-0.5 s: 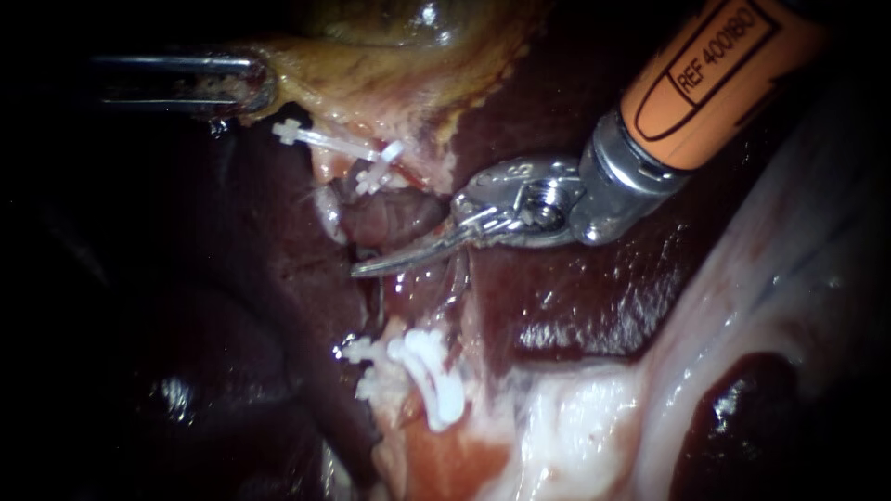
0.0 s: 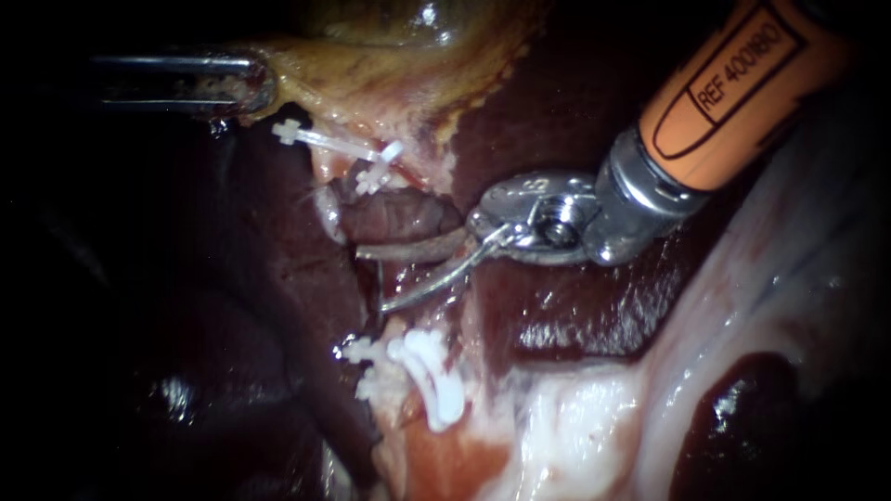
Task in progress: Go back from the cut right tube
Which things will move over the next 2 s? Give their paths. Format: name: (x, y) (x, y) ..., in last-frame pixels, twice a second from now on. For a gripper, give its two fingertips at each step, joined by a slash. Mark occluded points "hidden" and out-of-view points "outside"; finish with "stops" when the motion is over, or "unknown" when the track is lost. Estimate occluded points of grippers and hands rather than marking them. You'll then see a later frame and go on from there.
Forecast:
yellow-green gallbladder: (408, 58) (408, 58) (410, 60) (421, 69) (430, 80)
left gripper: (267, 71)/(266, 102) (266, 71)/(265, 102) (272, 76)/(271, 106) (298, 91)/(297, 123) (347, 129)/(343, 159)
right gripper: (356, 252)/(380, 310) (416, 230)/(429, 305) (515, 212)/(522, 293) (564, 229)/(566, 311) (575, 232)/(575, 316)

